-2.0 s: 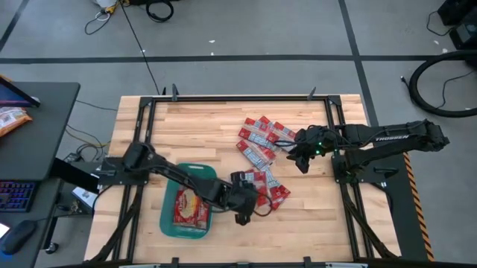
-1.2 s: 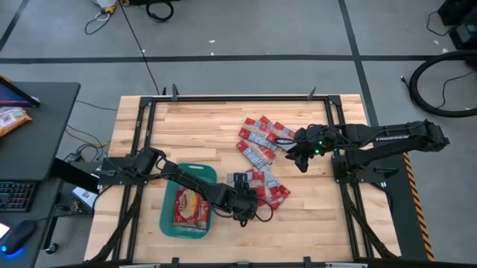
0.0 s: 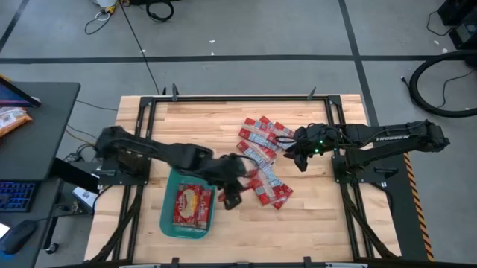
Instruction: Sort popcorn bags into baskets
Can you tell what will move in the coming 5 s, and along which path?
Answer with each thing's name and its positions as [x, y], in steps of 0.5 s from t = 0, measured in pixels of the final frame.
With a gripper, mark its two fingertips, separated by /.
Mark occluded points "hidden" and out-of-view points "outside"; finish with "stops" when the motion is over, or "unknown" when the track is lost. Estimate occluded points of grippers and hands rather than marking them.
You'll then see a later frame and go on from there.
teal plastic basket: [189, 200] [189, 200] [189, 200] [182, 200] stops
red popcorn bag: [237, 187] [212, 198] [200, 203] [192, 205] stops
robot's left gripper: [242, 188]/[242, 189] [212, 196]/[212, 196] [199, 199]/[199, 199] [191, 202]/[191, 202] [188, 204]/[190, 204] [192, 201]/[194, 202] [211, 204]/[212, 207] [211, 206]/[211, 210] [192, 201]/[192, 204] [199, 202]/[199, 206] [248, 182]/[248, 186]

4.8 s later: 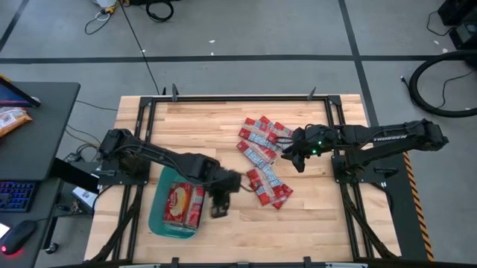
red popcorn bag: [265, 185] [265, 185] [265, 185] [262, 186] [257, 187] [242, 194] [221, 194] [197, 194] [184, 202] [180, 209] [178, 214]
robot's left gripper: [227, 199]/[227, 202] [259, 182]/[259, 190] [260, 187]/[257, 195] [261, 188]/[256, 193] [255, 187]/[255, 188] [241, 196]/[241, 196] [213, 194]/[213, 194] [192, 192]/[192, 193] [177, 199]/[177, 199] [181, 207]/[181, 207] [176, 209]/[177, 209]
robot's right gripper: [281, 157]/[282, 153] [289, 168]/[291, 164] [297, 156]/[299, 154] [295, 152]/[297, 150] [295, 152]/[297, 149] [292, 145]/[294, 142] [291, 142]/[293, 139] stops

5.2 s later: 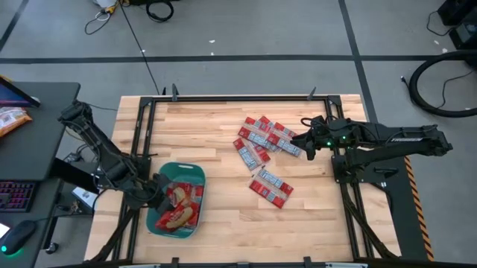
red popcorn bag: [177, 216] [179, 212] [176, 209] [175, 207] stops
red popcorn bag: [286, 139] [286, 139] [286, 139] [286, 139] [286, 139] [286, 139] [286, 139] [286, 139] [285, 141] [279, 147] [269, 160]
robot's left gripper: [174, 210]/[175, 211] [169, 204]/[171, 207] [178, 193]/[181, 196] [195, 192]/[197, 197] [226, 183]/[227, 188] [238, 172]/[240, 176] [232, 171]/[234, 176] [227, 172]/[228, 177] [224, 179]/[225, 184] [224, 173]/[224, 179] [233, 165]/[236, 176]
robot's right gripper: [290, 141]/[292, 138] [290, 141]/[292, 138] [290, 141]/[292, 138] [289, 143]/[291, 140] [286, 149]/[288, 146] [284, 155]/[286, 150] [280, 151]/[285, 139] [279, 150]/[283, 139] [281, 148]/[281, 147] [275, 148]/[275, 148] [270, 159]/[270, 159]

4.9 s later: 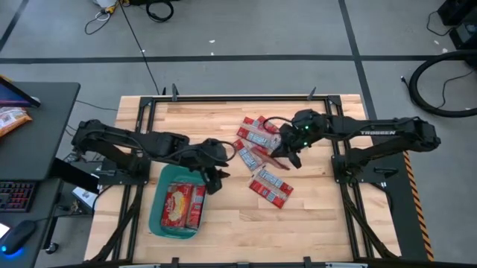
red popcorn bag: [270, 158] [266, 171] [263, 176] [249, 180] [206, 190] [179, 201] [175, 205] stops
robot's left gripper: [228, 165]/[230, 174] [244, 162]/[248, 174] [258, 174]/[258, 183] [251, 186]/[251, 187] [200, 192]/[200, 194] [174, 200]/[173, 202] [165, 207]/[164, 209] [166, 201]/[163, 209] [198, 172]/[195, 182] [225, 165]/[225, 175] [228, 160]/[231, 167]
robot's right gripper: [271, 157]/[271, 157] [270, 171]/[270, 171] [266, 169]/[266, 169] [267, 168]/[266, 166] [270, 164]/[268, 161] [269, 163]/[267, 160] [269, 166]/[267, 162] [268, 165]/[267, 161] [266, 159]/[265, 155] [269, 158]/[270, 154] [276, 155]/[278, 151]

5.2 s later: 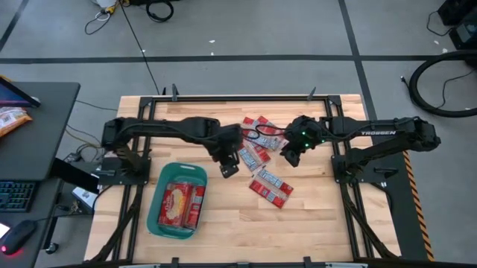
robot's left gripper: [230, 163]/[233, 169] [229, 160]/[233, 166] [232, 150]/[236, 156] [247, 135]/[249, 142] [235, 143]/[235, 150] [233, 135]/[233, 142] [235, 144]/[235, 151] [243, 148]/[241, 156] [242, 150]/[243, 157] [249, 139]/[249, 147] [248, 134]/[247, 142]
robot's right gripper: [280, 155]/[282, 151] [285, 155]/[287, 151] [288, 152]/[290, 148] [286, 154]/[289, 151] [285, 158]/[287, 154] [283, 157]/[285, 154] [283, 157]/[285, 153] [282, 157]/[285, 153] [288, 168]/[290, 164] [284, 159]/[286, 155] [280, 157]/[283, 153]

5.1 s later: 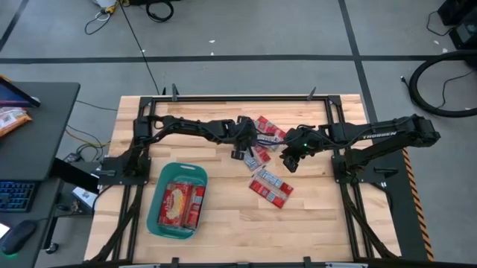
red popcorn bag: [256, 134] [255, 135] [254, 137] [253, 140] [252, 142] [251, 143] [250, 144] [250, 144] [248, 145] [243, 144] [226, 161]
robot's left gripper: [249, 134]/[247, 142] [245, 135]/[244, 142] [241, 140]/[241, 140] [243, 144]/[243, 144] [245, 150]/[245, 150] [241, 151]/[241, 158] [241, 148]/[241, 159] [239, 148]/[239, 155] [237, 156]/[237, 156] [232, 155]/[232, 155] [215, 170]/[215, 170]
robot's right gripper: [280, 157]/[282, 153] [279, 160]/[281, 156] [279, 165]/[281, 161] [280, 164]/[282, 159] [271, 156]/[271, 146] [269, 157]/[271, 148] [269, 157]/[271, 148] [268, 159]/[270, 150] [270, 162]/[271, 155] [277, 156]/[278, 148] [280, 154]/[281, 146]

